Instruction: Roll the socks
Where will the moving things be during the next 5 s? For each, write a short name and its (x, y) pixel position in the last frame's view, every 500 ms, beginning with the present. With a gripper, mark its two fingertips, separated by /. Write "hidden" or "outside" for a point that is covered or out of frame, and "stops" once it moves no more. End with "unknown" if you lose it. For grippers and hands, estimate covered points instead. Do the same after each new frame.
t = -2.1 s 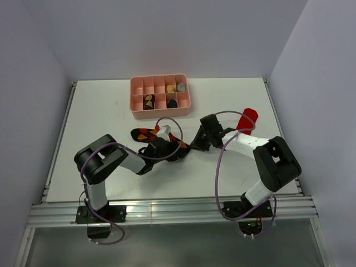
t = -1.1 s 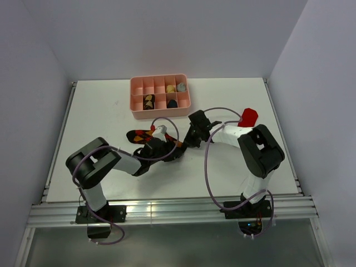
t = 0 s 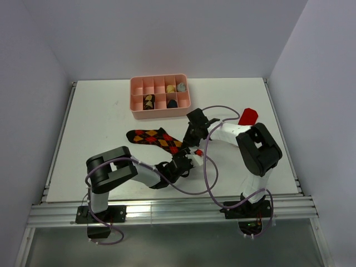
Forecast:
black argyle sock: (156, 139) (156, 139) (156, 139) (154, 139) (151, 138) (148, 138) (147, 139) (148, 140) (151, 141) (154, 141) (156, 141)
robot's left gripper: (184, 150)/(189, 157) (183, 150)/(187, 154) (183, 153)/(184, 154) (183, 153)/(183, 153) (179, 148)/(179, 148) (173, 148)/(173, 148) (173, 149)/(173, 149) (175, 150)/(175, 150) (168, 147)/(174, 147) (174, 150)/(183, 156) (179, 149)/(186, 156)
robot's right gripper: (183, 146)/(183, 146) (183, 146)/(183, 146) (183, 146)/(183, 146) (184, 145)/(184, 145) (185, 140)/(189, 142) (180, 141)/(186, 145) (175, 142)/(180, 146) (176, 146)/(176, 146) (179, 145)/(179, 145) (185, 146)/(185, 146) (185, 147)/(185, 147)

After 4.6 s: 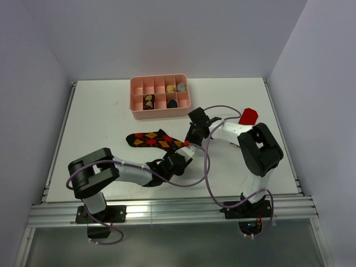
robot's left gripper: (175, 152)/(183, 159) (179, 149)/(186, 156) (181, 154)/(181, 154) (181, 153)/(181, 153) (176, 150)/(176, 150) (178, 152)/(178, 152) (178, 152)/(178, 152) (178, 152)/(178, 152) (171, 144)/(180, 145) (180, 148)/(189, 155) (181, 151)/(185, 154)
robot's right gripper: (185, 146)/(185, 146) (185, 147)/(185, 147) (185, 147)/(185, 147) (186, 137)/(191, 140) (184, 139)/(190, 143) (178, 141)/(184, 146) (177, 144)/(182, 149) (179, 147)/(180, 148) (183, 146)/(184, 147) stops

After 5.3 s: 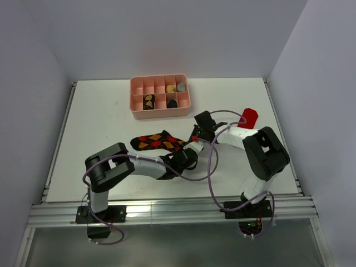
black argyle sock: (159, 142) (153, 142) (151, 143) (152, 145) (152, 146) (153, 147) (157, 146) stops
robot's left gripper: (184, 153)/(184, 153) (176, 150)/(176, 150) (173, 151)/(173, 151) (174, 153)/(174, 153) (174, 154)/(174, 154) (171, 153)/(175, 151) (179, 145)/(189, 150) (181, 152)/(188, 157) (176, 149)/(185, 156) (178, 151)/(183, 154) (183, 155)/(183, 155)
robot's right gripper: (185, 147)/(186, 148) (183, 141)/(189, 145) (178, 141)/(184, 146) (175, 142)/(180, 147) (175, 144)/(177, 147) (178, 146)/(178, 146) (184, 145)/(184, 145) stops

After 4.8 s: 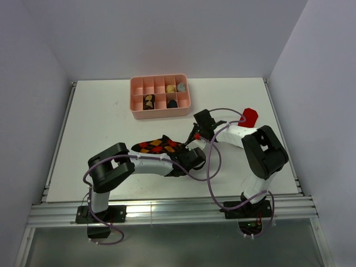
black argyle sock: (159, 146) (157, 142) (156, 140) (156, 140) (156, 140) (156, 141) (159, 140) (161, 140) (162, 140) stops
robot's left gripper: (182, 154)/(183, 155) (174, 151)/(175, 151) (172, 150)/(172, 150) (172, 150)/(172, 150) (173, 150)/(173, 150) (173, 150)/(174, 150) (167, 149)/(174, 148) (171, 147)/(182, 152) (175, 146)/(185, 152) (179, 150)/(180, 151) (182, 150)/(182, 150)
robot's right gripper: (185, 146)/(185, 146) (183, 145)/(183, 145) (179, 140)/(186, 145) (176, 142)/(183, 147) (174, 144)/(179, 148) (175, 146)/(175, 146) (177, 144)/(177, 144) (182, 146)/(182, 146) (183, 147)/(183, 147) (183, 147)/(183, 147) (183, 143)/(187, 146)

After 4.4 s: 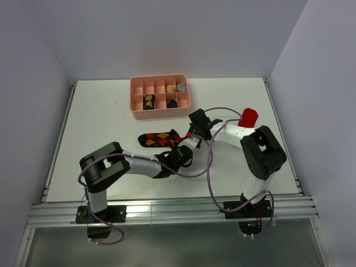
black argyle sock: (162, 140) (164, 140) (167, 140) (168, 140) (170, 141) (171, 141) (173, 141) (175, 142) (177, 142) stops
robot's left gripper: (179, 150)/(181, 151) (182, 150)/(182, 150) (184, 149)/(184, 149) (186, 150)/(186, 150) (187, 149)/(187, 149) (188, 151)/(188, 151) (172, 137)/(178, 137) (167, 144)/(168, 144) (168, 142)/(176, 142) (185, 144)/(195, 150) (195, 145)/(202, 152)
robot's right gripper: (183, 147)/(183, 147) (183, 144)/(187, 146) (186, 142)/(194, 149) (185, 140)/(191, 147) (187, 142)/(192, 149) (190, 146)/(190, 146) (192, 146)/(192, 146) (193, 146)/(193, 146) (195, 142)/(195, 142) (195, 145)/(195, 145) (196, 146)/(196, 146)

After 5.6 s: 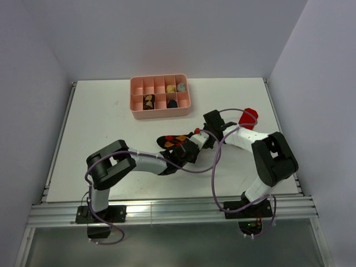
robot's left gripper: (197, 149)/(197, 149) (197, 150)/(197, 150) (197, 150)/(197, 150) (195, 147)/(195, 147) (193, 144)/(193, 144) (192, 146)/(192, 146) (189, 145)/(192, 146) (187, 144)/(197, 150) (188, 143)/(196, 149) (193, 150)/(195, 151) (191, 149)/(191, 149)
robot's right gripper: (196, 146)/(196, 146) (196, 138)/(201, 142) (197, 141)/(202, 147) (196, 139)/(202, 145) (193, 138)/(200, 145) (192, 141)/(194, 144) (194, 142)/(194, 142) (194, 141)/(194, 141) (195, 145)/(195, 145) (195, 145)/(195, 145) (192, 141)/(198, 146)

